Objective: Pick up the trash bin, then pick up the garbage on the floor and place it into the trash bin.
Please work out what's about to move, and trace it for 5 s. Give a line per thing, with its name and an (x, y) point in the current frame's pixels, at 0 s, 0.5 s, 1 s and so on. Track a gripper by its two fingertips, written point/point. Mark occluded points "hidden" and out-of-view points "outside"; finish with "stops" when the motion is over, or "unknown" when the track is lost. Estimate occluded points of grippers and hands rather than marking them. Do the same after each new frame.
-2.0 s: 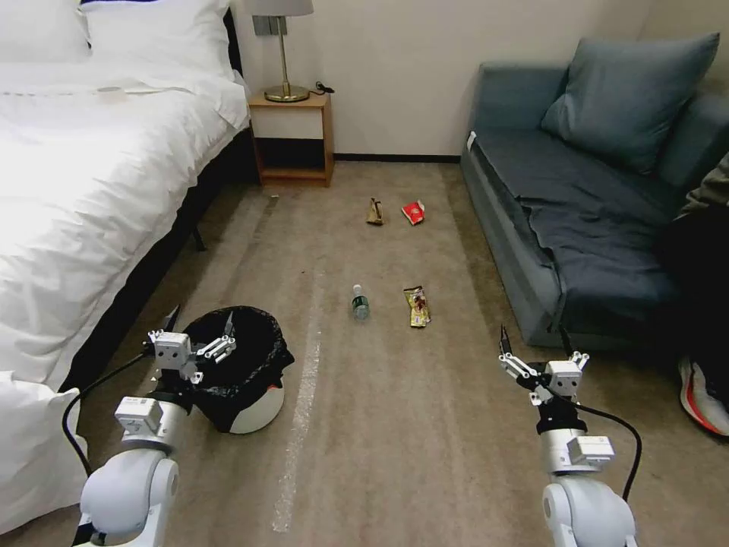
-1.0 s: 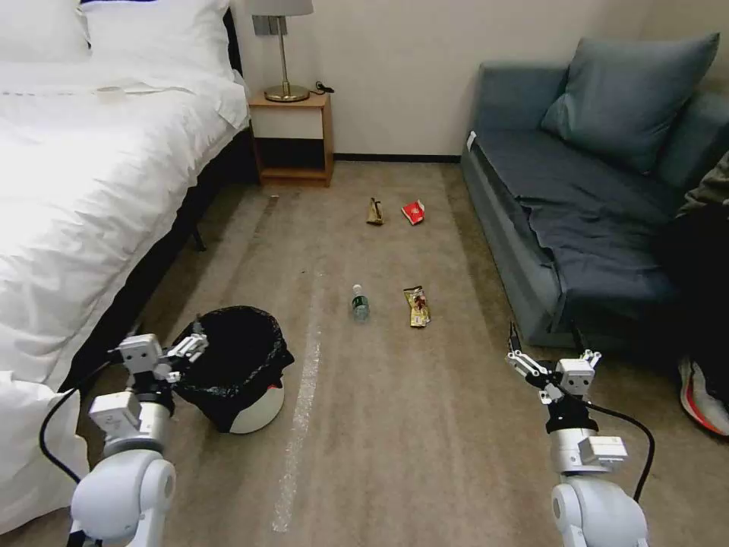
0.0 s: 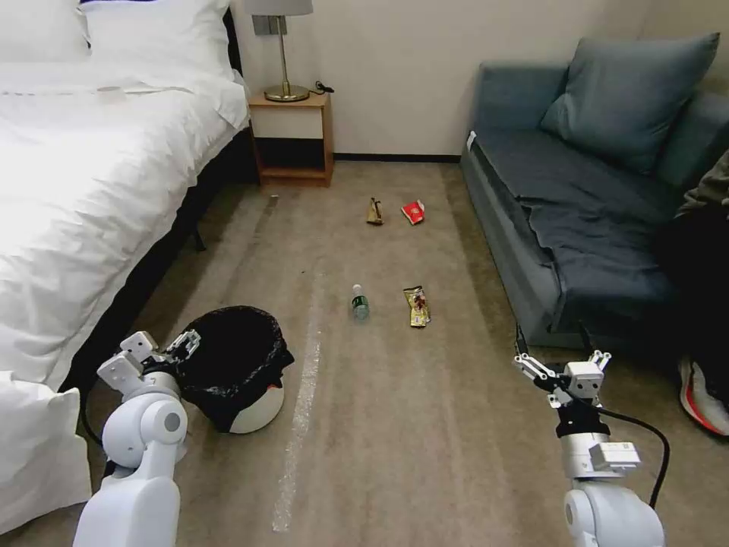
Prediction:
white trash bin with black liner: (231, 369) (231, 369) (231, 369) (233, 368) (231, 365) (228, 364) (222, 342) (204, 330) (198, 326) stops
robot's left gripper: (149, 358)/(192, 329) (139, 367)/(180, 337) (156, 373)/(193, 343) (169, 377)/(191, 358) (184, 370)/(188, 366) (182, 373)/(183, 372) (169, 344)/(171, 342) (140, 325)/(143, 324) (132, 318)/(134, 317) stops
robot's right gripper: (581, 325)/(519, 328) (576, 329)/(515, 333) (580, 331)/(519, 336) (572, 335)/(512, 340) (568, 331)/(509, 336) (565, 330)/(506, 336) (562, 329)/(503, 334) (563, 329)/(504, 329) (569, 330)/(510, 328) stops

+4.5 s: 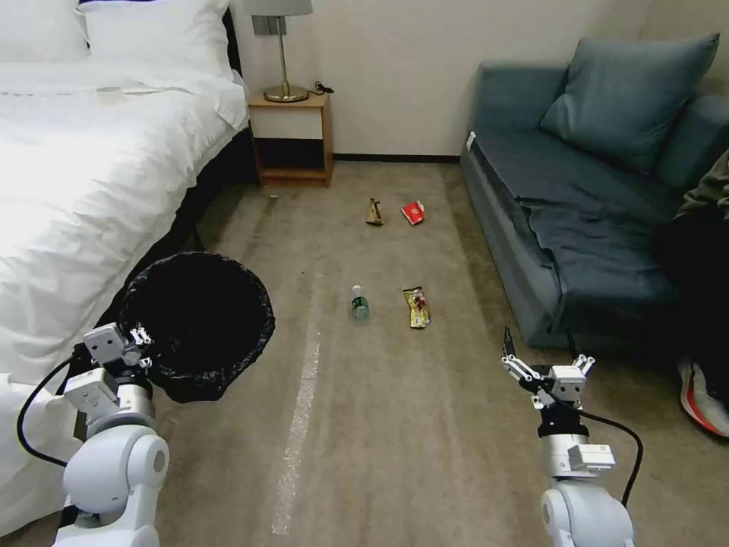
yellow snack wrapper: (417, 308) (419, 317) (421, 326) (423, 336) (424, 348) (426, 358) (429, 370) (432, 382) (435, 394) (437, 406) (439, 413)
clear plastic bottle with green label: (360, 304) (360, 314) (360, 324) (360, 334) (360, 345) (360, 356) (361, 368) (362, 380) (362, 392) (363, 404) (363, 411)

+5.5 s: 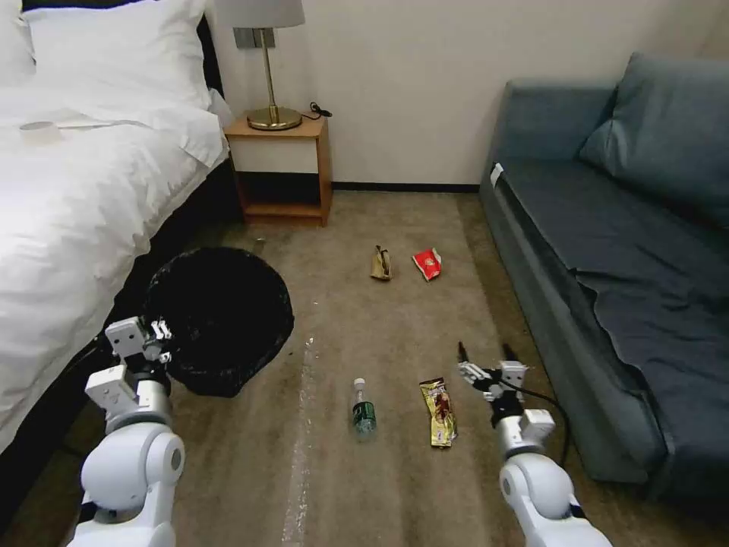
white trash bin with black liner: (219, 321) (248, 311) (240, 321) (231, 325) (229, 327) (229, 325) (232, 324) (237, 323) (245, 324) (253, 321) (260, 319)
yellow snack wrapper: (439, 413) (439, 413) (439, 413) (439, 413) (438, 413) (437, 412) (440, 409) (445, 402) (420, 312) (357, 246) (321, 258)
robot's left gripper: (152, 310)/(155, 309) (185, 303)/(187, 302) (180, 312)/(182, 311) (168, 318)/(170, 317) (164, 319)/(166, 318) (163, 316)/(166, 316) (165, 316)/(167, 315) (174, 315)/(177, 314) (184, 316)/(186, 315) (194, 313)/(196, 312) (203, 310)/(205, 309)
robot's right gripper: (504, 347)/(460, 345) (477, 373)/(440, 372) (455, 384)/(421, 385) (454, 403)/(420, 404) (453, 412)/(420, 413) (450, 418)/(426, 419) (444, 415)/(437, 416) (447, 406)/(447, 406) (424, 328)/(424, 328) (360, 264)/(360, 264) (291, 269)/(291, 269)

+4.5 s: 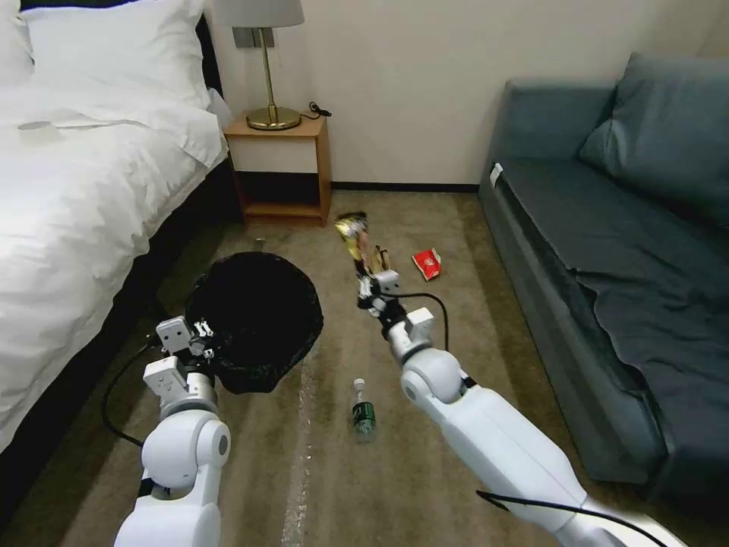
white trash bin with black liner: (253, 321) (260, 319) (268, 318) (270, 317) (267, 316) (262, 315) (255, 313) (249, 312) (254, 316) (252, 321) (248, 326)
yellow snack wrapper: (357, 246) (321, 258) (285, 270) (266, 290) (259, 316) (252, 331) (246, 329) (242, 329) (246, 332) (243, 337) (239, 342)
robot's left gripper: (194, 313)/(196, 312) (203, 310)/(205, 309) (211, 306)/(214, 305) (214, 306)/(216, 305) (213, 303)/(215, 302) (201, 304)/(203, 304) (181, 297)/(183, 296) (192, 305)/(195, 304) (196, 310)/(198, 309) (191, 314)/(194, 314) (188, 319)/(190, 318)
robot's right gripper: (360, 264)/(360, 264) (291, 269)/(291, 269) (278, 288)/(278, 288) (287, 292)/(272, 301) (303, 280)/(267, 300) (386, 243)/(343, 250) (395, 312)/(356, 314) (378, 380)/(342, 387) (376, 395)/(341, 405) (385, 399)/(351, 408) (380, 407)/(346, 418)

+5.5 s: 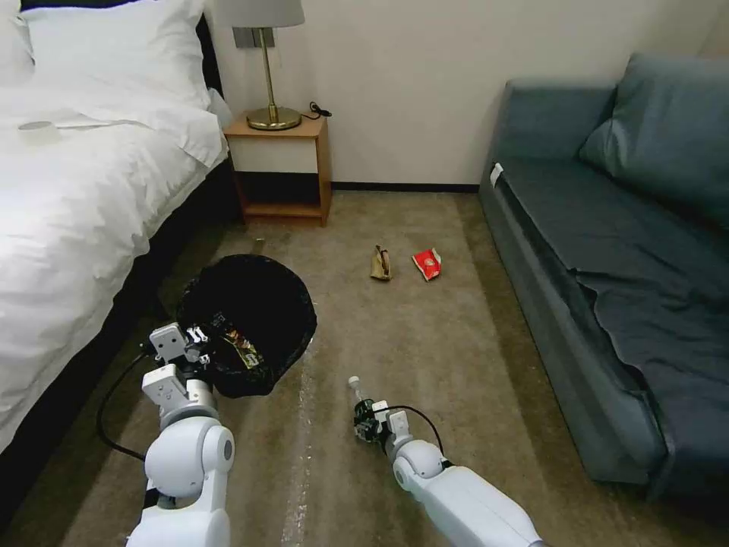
white trash bin with black liner: (246, 325) (251, 322) (255, 319) (262, 317) (276, 315) (282, 313) (281, 315) (280, 312) (278, 310) (276, 308) (270, 305)
yellow snack wrapper: (237, 341) (241, 338) (246, 335) (253, 333) (267, 330) (272, 329) (269, 333) (268, 332) (266, 331) (265, 330) (260, 328)
clear plastic bottle with green label: (363, 409) (378, 347) (392, 285) (336, 270) (289, 278) (285, 293) (284, 325) (284, 324) (285, 322) (285, 321) (281, 318)
robot's left gripper: (185, 319)/(188, 318) (186, 318)/(189, 317) (195, 313)/(198, 312) (206, 310)/(209, 309) (219, 307)/(221, 306) (228, 306)/(230, 305) (225, 307)/(227, 306) (220, 302)/(222, 301) (227, 299)/(229, 299) (221, 296)/(223, 296) (211, 294)/(213, 294)
robot's right gripper: (380, 411)/(355, 419) (374, 408)/(365, 411) (395, 306)/(386, 308) (352, 256)/(340, 259) (298, 287)/(287, 292) (303, 294)/(276, 307) (338, 262)/(293, 279) (478, 252)/(432, 252) (525, 293)/(478, 289) stops

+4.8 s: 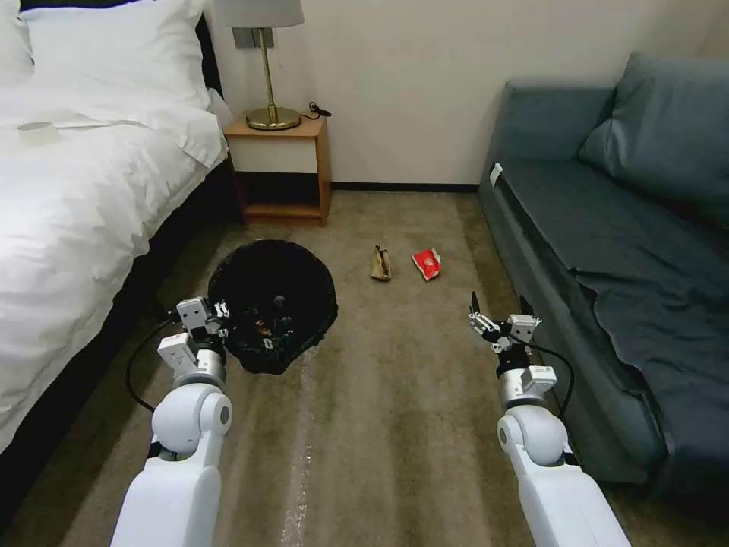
white trash bin with black liner: (272, 305) (268, 305) (264, 308) (264, 308) (263, 308) (263, 310) (264, 312) (264, 315) (263, 316) (261, 319) (260, 325)
yellow snack wrapper: (262, 328) (257, 327) (254, 329) (253, 330) (252, 330) (252, 333) (253, 335) (253, 337) (251, 338) (249, 341) (248, 347)
clear plastic bottle with green label: (282, 319) (278, 317) (273, 319) (272, 319) (271, 319) (272, 322) (273, 324) (273, 327) (272, 328) (271, 331) (269, 337)
robot's left gripper: (216, 294)/(218, 293) (211, 293)/(213, 293) (207, 296)/(209, 295) (207, 296)/(209, 295) (204, 296)/(207, 296) (204, 297)/(206, 297) (208, 300)/(210, 299) (207, 302)/(209, 301) (205, 303)/(207, 302) (202, 304)/(205, 303) (203, 309)/(205, 308)
robot's right gripper: (521, 298)/(474, 295) (521, 298)/(475, 296) (515, 301)/(469, 300) (518, 299)/(471, 298) (515, 304)/(468, 303) (513, 304)/(467, 303) (513, 305)/(467, 305) (502, 308)/(458, 308) (498, 312)/(454, 313) (493, 314)/(450, 316) (463, 311)/(424, 316)

